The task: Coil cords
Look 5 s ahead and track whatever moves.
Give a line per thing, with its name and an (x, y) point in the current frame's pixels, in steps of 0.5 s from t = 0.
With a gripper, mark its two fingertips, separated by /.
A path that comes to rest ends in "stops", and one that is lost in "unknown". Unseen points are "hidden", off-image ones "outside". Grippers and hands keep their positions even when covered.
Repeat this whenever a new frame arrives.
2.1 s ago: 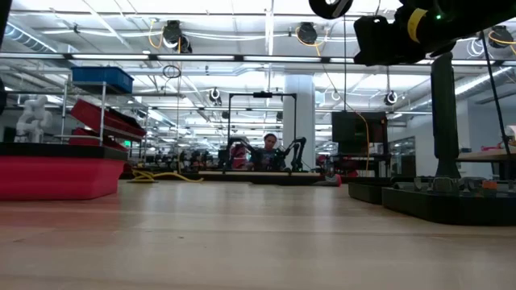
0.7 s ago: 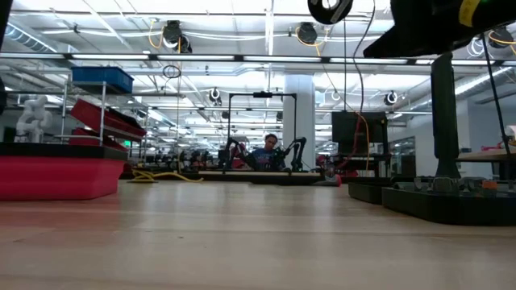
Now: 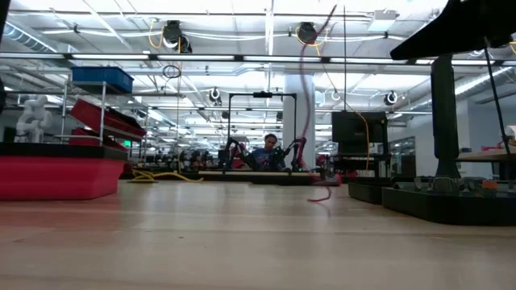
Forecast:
black wire spool: hidden hidden (334, 0) (327, 3) (326, 9) (328, 7) (329, 6) (330, 4) stops
red wire: (308, 105) (293, 105) (373, 88) (369, 34) (367, 88) (368, 90) (369, 92) (369, 92) (366, 92) (361, 92) (361, 92)
robot's right gripper: (395, 56)/(396, 56) (402, 49)/(403, 51) (384, 32)/(386, 34) (371, 29)/(374, 28) (359, 47)/(363, 47) (360, 53)/(365, 53) (361, 52)/(365, 52) (361, 47)/(366, 48) (361, 49)/(362, 49) (359, 50)/(362, 50) (355, 54)/(361, 54)

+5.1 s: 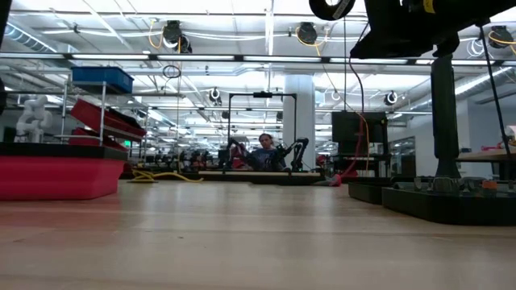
black wire spool: (331, 2) (331, 2) (334, 1) (340, 0) (342, 0) (352, 16) (367, 42) (374, 66) (367, 95) (369, 94) (371, 71)
red wire: (361, 92) (363, 94) (371, 95) (367, 95) (363, 100) (359, 107) (356, 117) (361, 123) (419, 105) (431, 97) (430, 115)
robot's left gripper: outside outside outside outside outside outside (369, 30)/(369, 30) (370, 59)/(370, 59) (365, 83)/(365, 83) (367, 80)/(367, 80) (367, 59)/(367, 59)
robot's right gripper: (355, 54)/(360, 55) (356, 51)/(362, 53) (358, 51)/(361, 51) (354, 47)/(354, 47) (355, 51)/(355, 51) (350, 54)/(350, 54) (346, 55)/(346, 55) (342, 47)/(342, 47) (381, 67)/(381, 67) (405, 79)/(405, 79) (419, 115)/(419, 115)

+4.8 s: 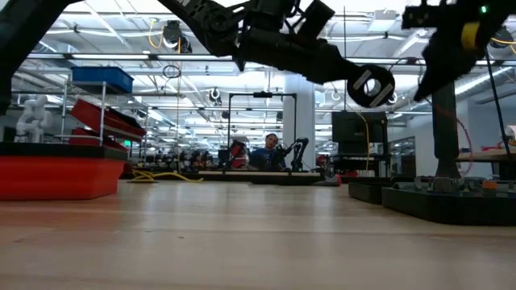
black wire spool: (371, 85) (371, 49) (369, 34) (366, 41) (360, 44) (355, 45) (354, 44) (354, 43) (354, 46) (353, 54) (352, 77)
red wire: (440, 106) (415, 129) (394, 122) (382, 120) (371, 117) (357, 123) (359, 126) (359, 130) (354, 132) (348, 134) (334, 136)
robot's left gripper: (368, 74)/(368, 74) (366, 37)/(366, 37) (363, 22)/(363, 22) (359, 33)/(359, 33) (354, 38)/(354, 38) (346, 37)/(346, 37) (342, 34)/(342, 34) (346, 38)/(346, 38) (350, 39)/(350, 39) (349, 48)/(349, 48) (350, 69)/(350, 69)
robot's right gripper: (417, 99)/(417, 99) (392, 121)/(392, 121) (358, 103)/(358, 103) (353, 91)/(353, 91) (346, 83)/(346, 83) (354, 76)/(354, 76) (351, 79)/(351, 79) (344, 81)/(344, 81) (334, 86)/(334, 86) (333, 82)/(333, 82) (319, 72)/(319, 72)

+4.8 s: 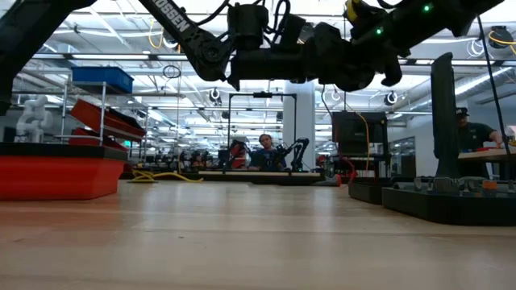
black wire spool: (353, 70) (349, 87) (349, 99) (340, 92) (331, 78) (328, 74) (329, 63) (330, 51) (330, 44) (327, 51) (332, 44)
red wire: (334, 135) (335, 137) (357, 122) (394, 97) (388, 107) (385, 112) (385, 101) (385, 91) (384, 83) (379, 85) (383, 82)
robot's left gripper: (350, 67)/(350, 67) (347, 88)/(347, 88) (345, 99)/(345, 99) (337, 83)/(337, 83) (330, 70)/(330, 70) (326, 63)/(326, 63) (321, 52)/(321, 52) (324, 33)/(324, 33) (326, 36)/(326, 36) (325, 41)/(325, 41) (329, 37)/(329, 37)
robot's right gripper: (321, 78)/(321, 78) (320, 65)/(320, 65) (335, 68)/(335, 68) (363, 64)/(363, 64) (373, 71)/(374, 71) (398, 92)/(398, 92) (383, 90)/(388, 88) (381, 86)/(388, 84) (382, 84)/(386, 83) (385, 89)/(387, 88) (386, 92)/(388, 92)

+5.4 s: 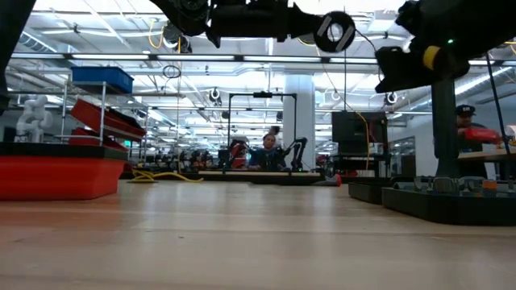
black wire spool: (335, 31) (347, 34) (353, 33) (350, 36) (347, 54) (343, 62) (335, 51) (340, 39) (345, 54) (342, 116) (335, 151)
red wire: (377, 79) (351, 91) (336, 95) (331, 87) (327, 78) (335, 64) (353, 57) (361, 55) (352, 63) (344, 120) (336, 154)
robot's left gripper: (330, 25)/(330, 25) (345, 18)/(345, 18) (345, 24)/(345, 24) (339, 27)/(339, 27) (342, 52)/(342, 52) (341, 58)/(341, 58) (332, 45)/(332, 45) (337, 18)/(337, 18) (342, 41)/(342, 41) (341, 108)/(341, 108) (336, 157)/(336, 157)
robot's right gripper: (379, 90)/(379, 90) (343, 88)/(343, 88) (340, 82)/(340, 82) (334, 73)/(334, 73) (323, 63)/(323, 63) (337, 31)/(337, 31) (356, 50)/(356, 50) (355, 59)/(356, 59) (350, 77)/(351, 76) (334, 110)/(338, 107) (331, 126)/(336, 124)

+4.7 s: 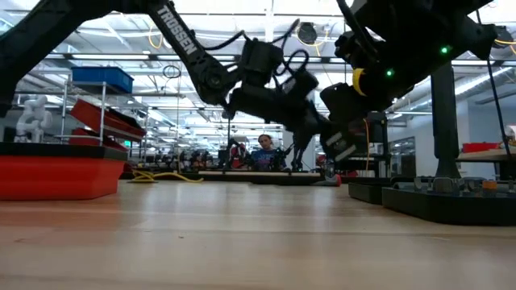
black wire spool: (341, 140) (331, 158) (323, 173) (324, 178) (317, 181) (272, 180) (259, 180) stops
red wire: (341, 143) (332, 162) (324, 178) (326, 181) (321, 183) (280, 182) (268, 181) stops
robot's left gripper: (340, 126)/(340, 126) (333, 164)/(333, 164) (323, 180)/(323, 182) (321, 190)/(318, 202) (323, 184)/(319, 204) (267, 171)/(260, 186) (249, 144)/(244, 152) (206, 153)/(205, 165) (173, 164)/(177, 176) (152, 171)/(155, 184) (153, 181)/(154, 182)
robot's right gripper: (332, 117)/(337, 115) (331, 126)/(336, 124) (339, 88)/(344, 89) (357, 42)/(361, 44) (365, 45)/(369, 47) (370, 63)/(373, 64) (375, 81)/(378, 81) (379, 108)/(381, 106) (379, 138)/(382, 135) (383, 144)/(385, 141) (383, 144)/(385, 141)

